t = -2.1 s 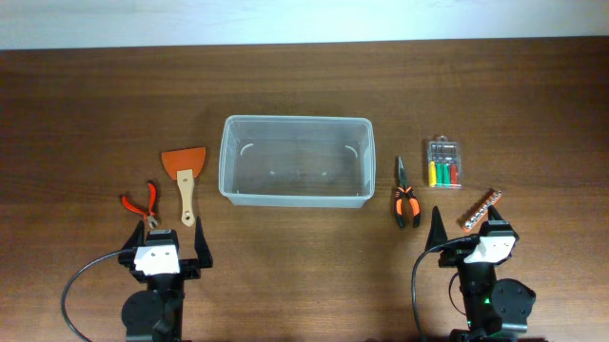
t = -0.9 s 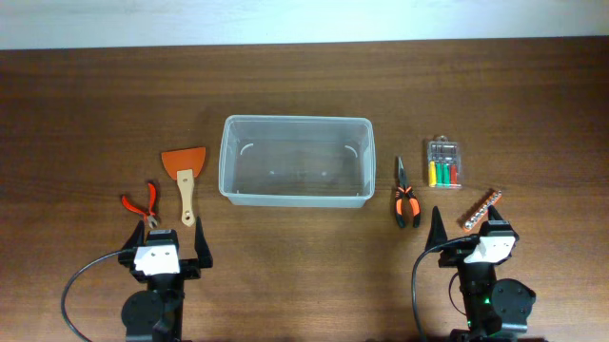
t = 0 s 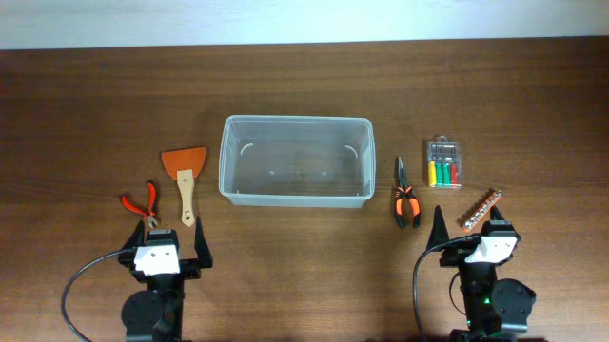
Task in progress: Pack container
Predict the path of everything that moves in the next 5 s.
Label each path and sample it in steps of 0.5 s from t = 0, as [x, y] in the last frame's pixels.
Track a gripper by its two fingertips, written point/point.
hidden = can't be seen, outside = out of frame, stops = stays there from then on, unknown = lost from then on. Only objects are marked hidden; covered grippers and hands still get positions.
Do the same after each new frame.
clear pack of coloured screwdrivers: [444, 163] [444, 163] [444, 163] [444, 163] [444, 163] [444, 163] [444, 163] [444, 163] [444, 163] [447, 154] [451, 143]
robot's right gripper: [440, 208]/[490, 207] [449, 186]/[501, 188] [455, 102]/[508, 104] [451, 108]/[500, 110] [444, 140]/[489, 138] [439, 142]/[482, 139] [434, 153]/[476, 150] [428, 168]/[468, 166] [426, 172]/[463, 170] [432, 173]/[458, 171] [434, 163]/[460, 162]

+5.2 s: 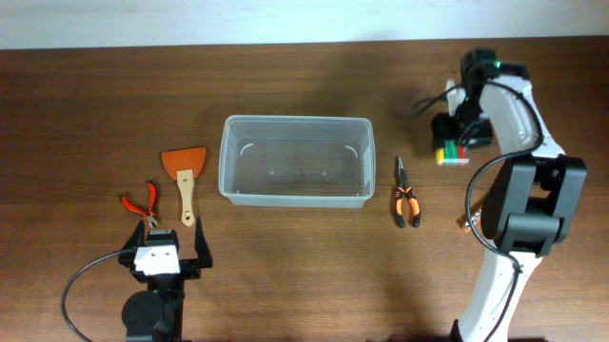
clear pack of coloured screwdrivers: [452, 140] [410, 120] [347, 129] [329, 149] [332, 173] stops
robot's right gripper: [436, 146]/[463, 145] [393, 107]/[419, 100] [329, 135]/[356, 128] [313, 156]/[339, 153] [320, 183]/[345, 181] [316, 183]/[347, 181] [310, 156]/[345, 154] [381, 135]/[422, 136] [397, 146]/[437, 144] [412, 167]/[452, 165] [407, 171]/[441, 167]

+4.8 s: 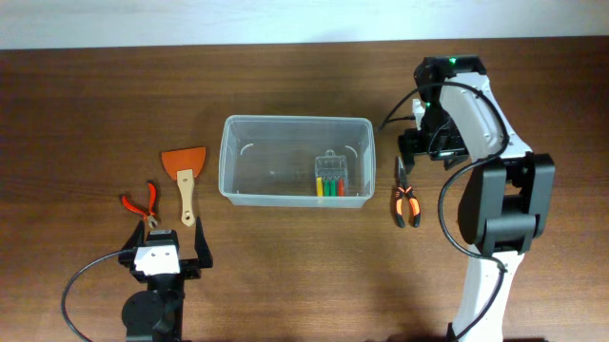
orange and black long-nose pliers: [405, 194] [405, 194] [405, 194] [405, 194] [405, 194] [405, 194] [407, 193] [409, 186] [415, 159] [394, 140] [330, 153]
robot's right gripper: [409, 171]/[443, 168] [410, 162]/[445, 157] [415, 176]/[456, 171] [414, 191]/[443, 187] [413, 202]/[432, 200] [409, 205]/[429, 203] [414, 203]/[421, 202] [417, 203]/[417, 203] [426, 163]/[427, 163] [400, 149]/[400, 149] [330, 163]/[330, 163]

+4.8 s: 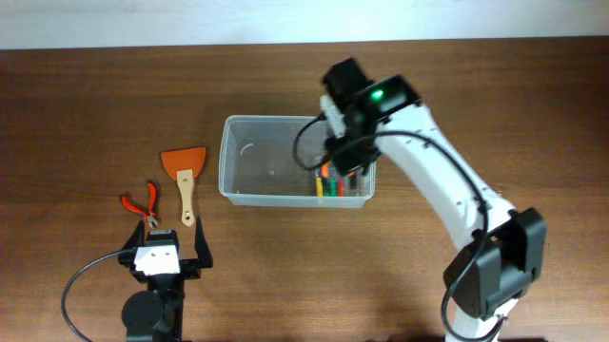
orange and black long-nose pliers: [339, 152] [316, 154] [313, 165] [308, 171] stops
robot's right gripper: [348, 161]/[349, 161] [325, 159]/[325, 159] [322, 173]/[322, 173] [313, 175]/[325, 170] [312, 176]/[328, 169] [374, 136]/[398, 135] [472, 133]/[503, 148] [480, 188]/[505, 207] [479, 203]/[498, 218] [488, 211]/[490, 213] [484, 211]/[493, 218]

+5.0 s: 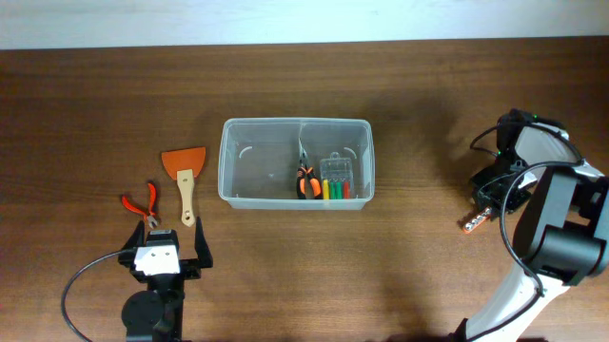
orange socket rail: [484, 214] [482, 212] [477, 200] [476, 201] [475, 195] [475, 180] [476, 164] [422, 147] [365, 144] [347, 158] [339, 177]
robot's right gripper: [484, 211]/[493, 218] [485, 201]/[494, 208] [473, 183]/[485, 191] [471, 193]/[483, 201] [474, 195]/[482, 199] [476, 196]/[480, 198] [484, 176]/[488, 178] [419, 127]/[423, 128] [347, 131]/[352, 130] [342, 148]/[347, 148] [333, 172]/[337, 171]

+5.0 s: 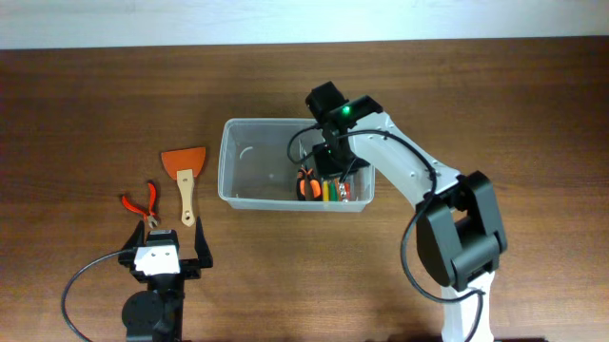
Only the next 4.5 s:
robot's left gripper: [144, 222]/[196, 218] [144, 222]/[196, 218] [144, 222]/[196, 218] [144, 222]/[196, 218] [144, 222]/[196, 218] [128, 210]/[185, 205] [141, 226]/[194, 221] [151, 221]/[201, 216] [134, 179]/[185, 174] [147, 190]/[194, 189]
robot's right gripper: [333, 172]/[337, 171] [328, 174]/[344, 170] [358, 96]/[390, 95] [478, 88]/[528, 106] [484, 88]/[533, 107] stops

